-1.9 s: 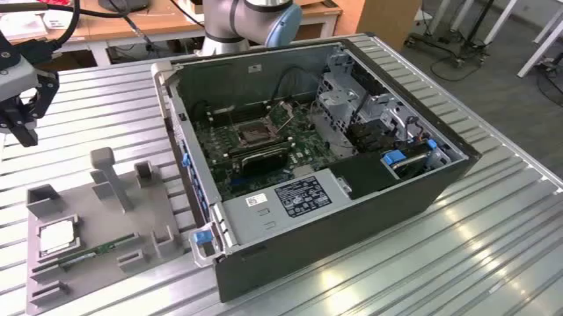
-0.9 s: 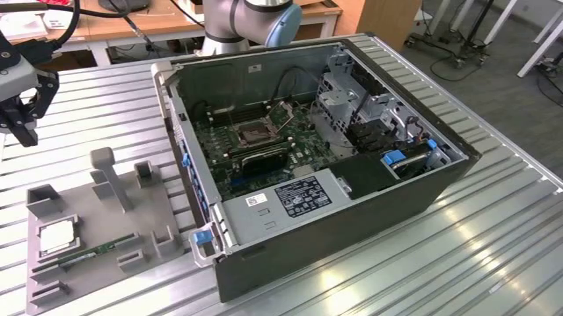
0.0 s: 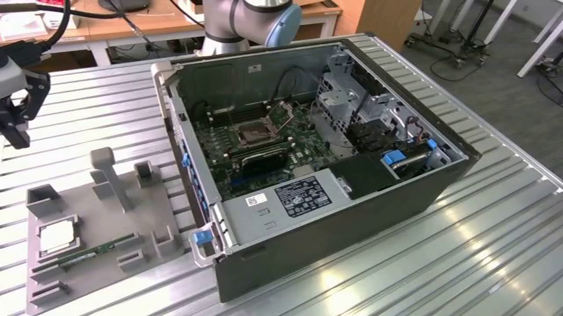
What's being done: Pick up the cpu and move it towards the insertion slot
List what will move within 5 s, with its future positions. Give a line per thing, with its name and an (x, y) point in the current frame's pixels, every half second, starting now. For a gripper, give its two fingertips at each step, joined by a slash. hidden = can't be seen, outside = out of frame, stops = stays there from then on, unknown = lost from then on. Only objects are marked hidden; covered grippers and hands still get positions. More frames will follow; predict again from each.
black two-finger robot gripper: (19, 147)/(26, 146) (14, 149)/(20, 148) (13, 152)/(19, 150) (13, 155)/(19, 154) (13, 156)/(19, 154) (13, 158)/(19, 156) (14, 160)/(21, 159) (16, 164)/(22, 162) (18, 166)/(24, 164) stops

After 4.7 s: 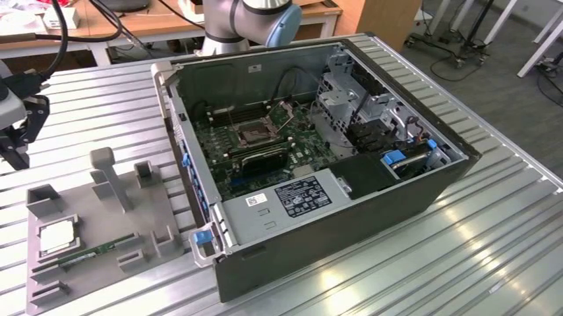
black two-finger robot gripper: (19, 169)/(26, 167) (21, 170)/(27, 168) (23, 172)/(29, 170) (26, 176)/(32, 174) (27, 177)/(33, 176) (28, 178)/(34, 177) (26, 179)/(32, 177) (25, 181)/(31, 179) (25, 183)/(31, 181) stops

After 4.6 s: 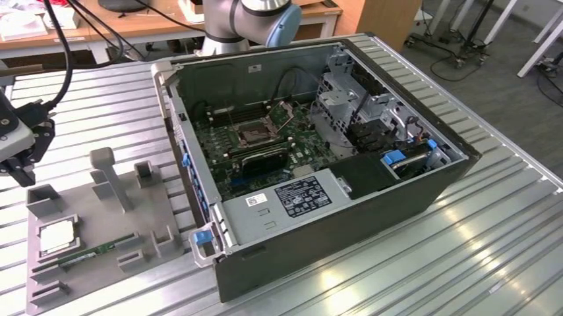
black two-finger robot gripper: (26, 185)/(32, 183) (27, 186)/(33, 185) (28, 188)/(34, 186) (29, 189)/(35, 187) (30, 190)/(36, 188) (30, 190)/(36, 189) (30, 190)/(36, 189) (32, 192)/(38, 190) stops

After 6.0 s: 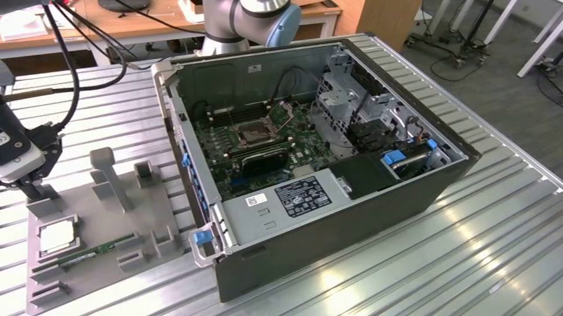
black two-finger robot gripper: (33, 199)/(40, 197) (33, 203)/(39, 201) (33, 207)/(39, 205) (35, 212)/(41, 211) (37, 218)/(43, 216) (39, 224)/(45, 222) (39, 225)/(45, 224) (39, 227)/(46, 225) stops

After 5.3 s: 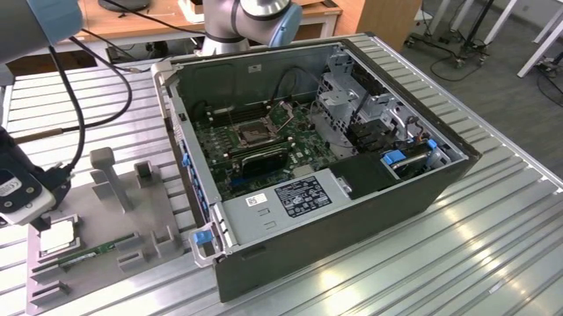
black two-finger robot gripper: (41, 230)/(48, 228) (42, 231)/(48, 229) (42, 232)/(48, 230) (42, 232)/(48, 230) (42, 232)/(48, 230) (42, 232)/(48, 230) (39, 233)/(52, 229) (33, 235)/(59, 227) (24, 237)/(66, 224) (22, 239)/(70, 224) (24, 241)/(71, 226)

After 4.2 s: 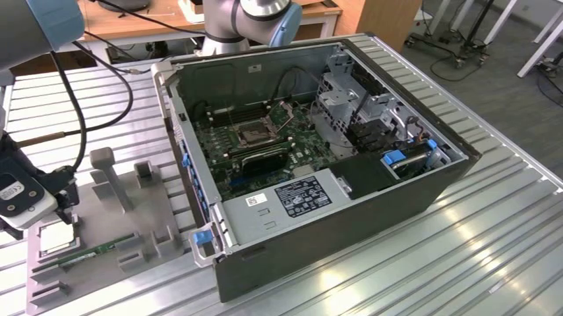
black two-finger robot gripper: (21, 238)/(69, 223) (23, 240)/(70, 225) (25, 241)/(72, 227) (27, 243)/(73, 228) (29, 244)/(75, 230) (31, 245)/(76, 230) (32, 246)/(77, 231) stops

